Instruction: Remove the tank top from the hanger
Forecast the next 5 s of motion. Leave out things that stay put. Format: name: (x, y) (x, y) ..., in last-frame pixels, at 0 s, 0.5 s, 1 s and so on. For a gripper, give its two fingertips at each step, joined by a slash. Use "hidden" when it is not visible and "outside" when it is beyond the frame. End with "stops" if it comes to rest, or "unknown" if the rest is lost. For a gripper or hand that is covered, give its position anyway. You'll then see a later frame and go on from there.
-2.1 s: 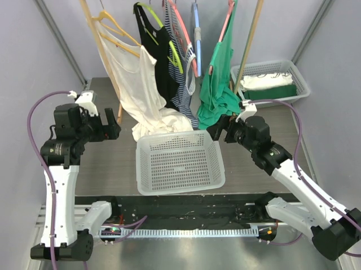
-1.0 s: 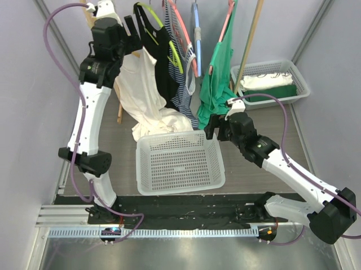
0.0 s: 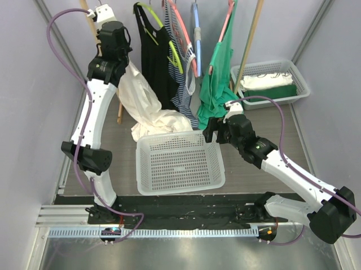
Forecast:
white tank top: (143, 98) (139, 98) (138, 95) (135, 93) (132, 91) (128, 91) (137, 87) (148, 85) (157, 87) (158, 89) (164, 98)
yellow-orange hanger: (111, 36) (106, 34) (104, 31) (106, 33) (107, 34) (114, 38) (109, 34) (113, 30) (128, 28) (103, 30) (99, 38)
robot's left gripper: (114, 43)/(119, 41) (109, 41)/(110, 41) (110, 39)/(111, 39) (113, 32)/(114, 32) (110, 39)/(111, 39) (98, 59)/(99, 59) (100, 60)/(101, 61) (98, 60)/(100, 61) (119, 57)/(120, 58) (72, 55)/(74, 57) (80, 72)/(81, 74)
robot's right gripper: (204, 132)/(222, 130) (206, 132)/(219, 131) (209, 132)/(216, 131) (210, 132)/(216, 131) (210, 132)/(216, 131) (210, 131)/(216, 131) (210, 130)/(216, 129) (210, 126)/(217, 126) stops

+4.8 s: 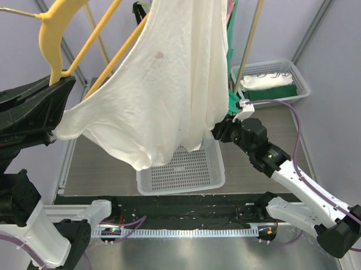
white tank top: (164, 96) (164, 101) (212, 116) (206, 117) (186, 112) (165, 107) (167, 115) (166, 128) (163, 144) (160, 156) (160, 156)
yellow-orange hanger: (90, 37) (110, 39) (154, 92) (156, 95) (144, 78) (133, 60) (146, 68) (149, 84) (148, 102) (148, 117) (150, 117)
robot's left gripper: (68, 68)/(70, 70) (88, 69)/(89, 71) (78, 125)/(80, 127) (81, 103)/(83, 106) (73, 43)/(75, 45) (98, 84)/(99, 86) (104, 95)/(105, 97) (116, 116)/(117, 117) (126, 131)/(127, 132) (128, 135)/(128, 135) (128, 135)/(129, 135)
robot's right gripper: (210, 126)/(218, 126) (212, 127)/(220, 126) (212, 128)/(219, 128) (213, 130)/(220, 129) (213, 130)/(220, 129) (212, 131)/(219, 130) (211, 131)/(219, 131) (214, 130)/(221, 129) (211, 127)/(223, 126) (196, 114)/(208, 111) (184, 116)/(192, 113)

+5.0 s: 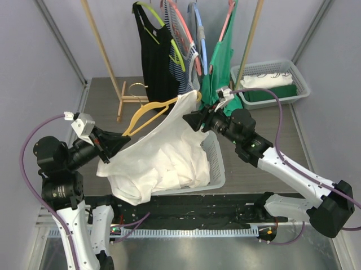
white tank top: (160, 156) (160, 156) (160, 157) (160, 158) (160, 159) (160, 159) (160, 159) (160, 159) (162, 157) (167, 157) (168, 159)
yellow-orange hanger: (150, 117) (150, 118) (151, 119) (151, 120) (152, 121) (152, 121) (152, 121) (151, 121) (152, 122) (157, 129) (164, 125)
robot's left gripper: (129, 135)/(129, 135) (129, 135)/(129, 136) (129, 137)/(130, 137) (130, 138)/(130, 138) (130, 138)/(130, 139) (130, 138)/(130, 139) (130, 138)/(130, 138) (130, 138)/(130, 139) (129, 138)/(129, 139) (132, 147)/(133, 148) (132, 145)/(132, 146)
robot's right gripper: (184, 116)/(192, 113) (195, 113)/(195, 113) (202, 116)/(208, 114) (188, 120)/(195, 116) (189, 121)/(198, 116) (193, 119)/(204, 114) (188, 119)/(196, 114) (185, 118)/(186, 118) (203, 114)/(204, 114) (235, 102)/(235, 102) (238, 111)/(239, 111)

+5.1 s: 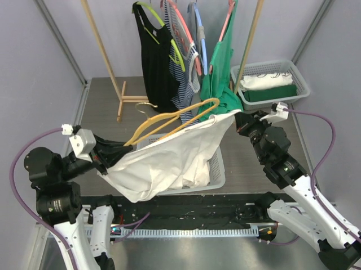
white tank top: (168, 159) (176, 143) (171, 142) (168, 150) (170, 159) (171, 161) (171, 161) (172, 161) (175, 161) stops
yellow-orange hanger: (165, 124) (163, 82) (151, 54) (159, 62) (176, 96) (182, 128) (187, 142) (191, 151) (199, 151) (204, 152) (210, 153)
robot's left gripper: (131, 143)/(132, 144) (127, 96)/(128, 97) (124, 83)/(125, 84) (133, 83)/(134, 83) (150, 112)/(150, 113) (157, 134)/(157, 135) (162, 144)/(162, 145) (162, 151)/(162, 153) (155, 121)/(160, 146) (141, 119)/(151, 141) (149, 134)/(150, 135)
robot's right gripper: (238, 112)/(239, 112) (245, 96)/(246, 96) (229, 83)/(230, 83) (202, 102)/(203, 102) (206, 112)/(221, 107) (227, 119)/(243, 112) (199, 141)/(207, 126) (206, 150)/(207, 146) (216, 148)/(216, 147) (229, 150)/(229, 150) (232, 153)/(232, 153)

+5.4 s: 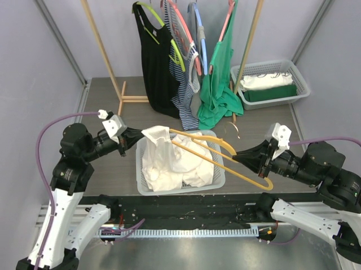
yellow-orange hanger: (213, 154) (232, 148) (235, 135) (219, 130) (189, 146) (173, 167) (170, 174) (167, 173) (158, 164) (141, 147) (115, 118)
robot's left gripper: (145, 132)/(145, 132) (142, 132)/(142, 132) (156, 143)/(156, 143) (146, 141)/(157, 158) (113, 150)/(128, 174) (119, 155)/(132, 178) (133, 164)/(141, 188) (139, 180)/(139, 184) (138, 179)/(138, 180) (120, 159)/(121, 160) (103, 139)/(103, 139)
robot's right gripper: (233, 154)/(233, 153) (255, 153)/(255, 152) (262, 144)/(262, 144) (240, 132)/(240, 132) (195, 143)/(195, 143) (183, 162)/(183, 161) (182, 165)/(182, 164) (179, 162)/(179, 161) (177, 157)/(177, 156) (191, 131)/(205, 114) (210, 114)/(230, 103)

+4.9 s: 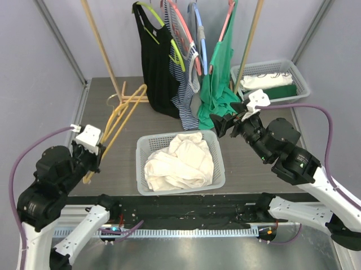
yellow-orange hanger: (116, 127) (112, 88) (116, 60) (114, 43) (115, 29) (116, 26) (115, 29) (115, 32) (117, 30) (119, 31) (120, 33)
robot's left gripper: (104, 146)/(105, 146) (105, 106)/(106, 106) (111, 78)/(112, 78) (113, 64)/(114, 64) (112, 46)/(113, 46) (114, 43)/(114, 43) (113, 50)/(114, 50) (112, 49)/(113, 49) (114, 47)/(115, 47) (116, 51)/(117, 51) (103, 56)/(127, 57)
robot's right gripper: (211, 114)/(231, 103) (198, 114)/(216, 105) (193, 111)/(213, 101) (199, 117)/(219, 107) (205, 123)/(225, 113) (205, 127)/(225, 116) (203, 127)/(222, 116) (198, 126)/(217, 115) stops

